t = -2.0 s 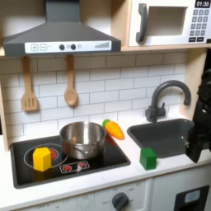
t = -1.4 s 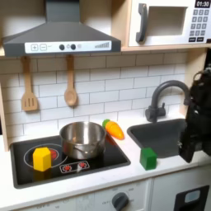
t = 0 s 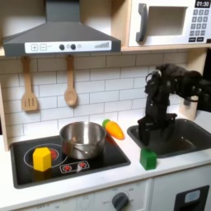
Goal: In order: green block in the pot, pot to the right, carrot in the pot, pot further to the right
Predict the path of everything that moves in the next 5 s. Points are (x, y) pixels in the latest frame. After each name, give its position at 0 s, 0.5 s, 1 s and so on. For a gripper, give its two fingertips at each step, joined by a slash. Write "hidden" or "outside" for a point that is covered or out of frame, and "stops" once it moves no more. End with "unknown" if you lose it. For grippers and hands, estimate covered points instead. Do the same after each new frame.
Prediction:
green block: (148, 159) (148, 159) (149, 159) (150, 159) (150, 161) (148, 141) (138, 121) (123, 120) (107, 119) (96, 118) (88, 127)
gripper: (145, 143)/(162, 139) (140, 152)/(156, 148) (140, 157)/(157, 154) (140, 161)/(153, 159) (141, 164)/(149, 162) (139, 143)/(147, 141) (128, 123)/(135, 121) (110, 120)/(117, 118) (96, 119)/(103, 118) (85, 118)/(92, 117) (80, 119)/(88, 118)

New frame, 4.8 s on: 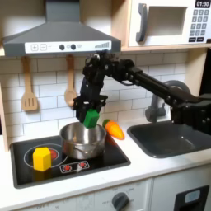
green block: (91, 119) (82, 138) (78, 144) (76, 144) (76, 144) (76, 144) (77, 144) (82, 147) (89, 151) (95, 155) (97, 156)
steel pot: (83, 140) (83, 140) (83, 141) (82, 141) (82, 141) (82, 141) (83, 141) (87, 143) (93, 147) (99, 150) (100, 151)
gripper: (81, 119)/(89, 118) (78, 120)/(89, 118) (77, 124)/(92, 121) (83, 127)/(99, 124) (96, 128)/(111, 125) (99, 129)/(114, 127) (100, 137)/(114, 134) (107, 143)/(111, 142) (116, 147)/(117, 147) (118, 143)/(120, 143) (108, 133)/(122, 130)

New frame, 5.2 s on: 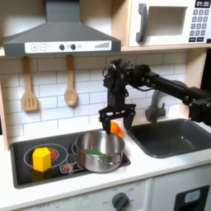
toy carrot: (114, 129) (114, 129) (114, 129) (114, 129) (114, 129) (115, 129) (117, 129) (120, 125) (124, 118) (126, 112) (117, 111)
gripper: (109, 131)/(125, 127) (113, 126)/(129, 123) (111, 126)/(126, 123) (109, 126)/(123, 123) (107, 130)/(121, 127) (109, 133)/(123, 130) (111, 133)/(121, 131) (115, 132)/(125, 130) (119, 122)/(129, 120) (123, 114)/(134, 112) (114, 114)/(125, 112)

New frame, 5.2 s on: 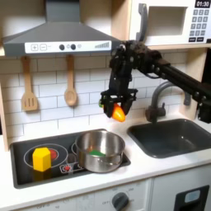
green block: (97, 156) (97, 156) (97, 156) (97, 156) (97, 156) (97, 156) (97, 156) (97, 156) (97, 156) (97, 156) (101, 153)
steel pot: (100, 151) (100, 151) (100, 151) (100, 151) (100, 151) (100, 151) (100, 151) (100, 151) (100, 151) (101, 151) (103, 148)
toy carrot: (113, 111) (103, 124) (103, 132) (103, 141) (103, 149) (103, 149) (103, 149) (103, 149) (103, 149) (103, 149) (106, 145)
gripper: (109, 114)/(120, 113) (98, 130)/(109, 127) (95, 142)/(110, 137) (87, 142)/(102, 136) (81, 143)/(95, 136) (74, 145)/(87, 137) (72, 148)/(85, 140) (74, 152)/(87, 143) (77, 157)/(89, 148) (82, 162)/(93, 152) (87, 159)/(91, 155)

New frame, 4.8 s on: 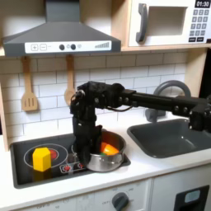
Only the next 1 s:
green block: (99, 156) (104, 149) (106, 142)
steel pot: (102, 150) (106, 143) (106, 137)
toy carrot: (104, 148) (109, 141) (109, 135)
gripper: (84, 161)/(92, 154) (90, 156)/(91, 155) (93, 147)/(93, 147)

